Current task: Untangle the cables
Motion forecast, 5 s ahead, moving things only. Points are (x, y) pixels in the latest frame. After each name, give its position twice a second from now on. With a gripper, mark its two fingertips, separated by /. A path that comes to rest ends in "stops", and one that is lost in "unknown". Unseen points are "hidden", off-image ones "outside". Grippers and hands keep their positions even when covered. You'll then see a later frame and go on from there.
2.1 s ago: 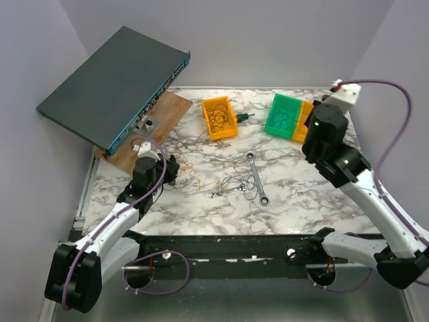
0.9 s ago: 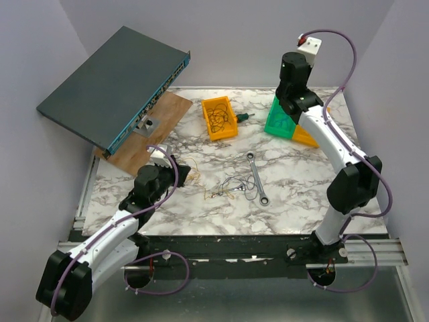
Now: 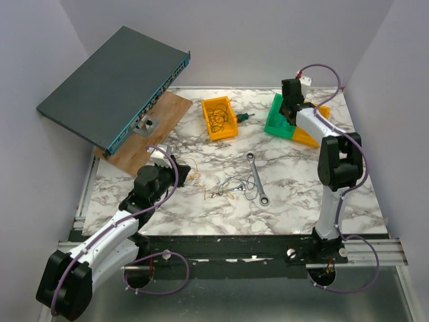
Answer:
thin black cable: (239, 186) (239, 186) (239, 186) (239, 186) (239, 186) (236, 183) (230, 170) hidden hidden hidden (219, 126)
robot's left gripper: (190, 166)/(190, 166) (192, 167)/(192, 167) (196, 168)/(196, 168) (198, 170)/(198, 170) stops
robot's right gripper: (288, 111)/(288, 111) (279, 122)/(283, 123) (246, 138)/(266, 138) (232, 177)/(253, 175) (226, 179)/(246, 175) (232, 181)/(247, 176) (233, 162)/(234, 162) (226, 113)/(226, 113) (224, 113)/(224, 113) (217, 120)/(218, 120) (214, 105)/(230, 101)

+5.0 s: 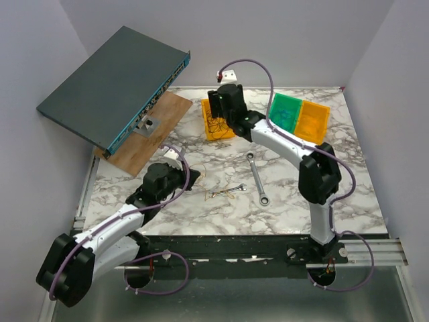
thin yellow cable: (208, 183) (213, 188) (216, 193) (216, 195) (210, 191) (212, 187) (223, 185) (231, 192) (241, 189) (241, 192) (269, 143)
robot's left gripper: (200, 172)/(200, 172) (210, 174)/(221, 181) (208, 181)/(226, 192) (194, 185)/(214, 193) (199, 185)/(202, 185) (209, 178)/(209, 178) (225, 180)/(225, 180) (232, 185)/(232, 186) (237, 182)/(237, 182) (223, 169)/(234, 177) (203, 170)/(216, 175)
robot's right gripper: (214, 106)/(231, 102) (230, 147)/(249, 142) (238, 152)/(257, 146) (237, 154)/(256, 148) (237, 153)/(256, 148) (237, 162)/(256, 156) (227, 187)/(238, 176) (222, 194)/(230, 183) (224, 193)/(225, 189) (228, 183)/(231, 180) (258, 138)/(261, 138)

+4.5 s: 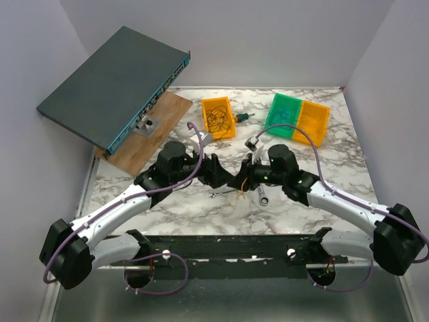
thin yellow cable: (241, 192) (269, 143) (297, 102) (315, 99) (310, 124) stops
robot's left gripper: (224, 169)/(235, 177) (203, 169)/(217, 175) (201, 174)/(214, 179) (203, 175)/(217, 179) (204, 175)/(218, 180) (205, 175)/(219, 181) (205, 174)/(218, 180) (197, 172)/(214, 178) (165, 163)/(188, 165) (139, 149)/(164, 147) (126, 149)/(150, 146)
robot's right gripper: (228, 183)/(231, 181) (257, 139)/(260, 139) (304, 73)/(306, 75) (317, 89)/(318, 90) (309, 121)/(310, 122) (311, 111)/(319, 118) (312, 104)/(325, 115) (294, 119)/(309, 130) (297, 147)/(316, 150) (296, 153)/(316, 156) (290, 152)/(309, 153)

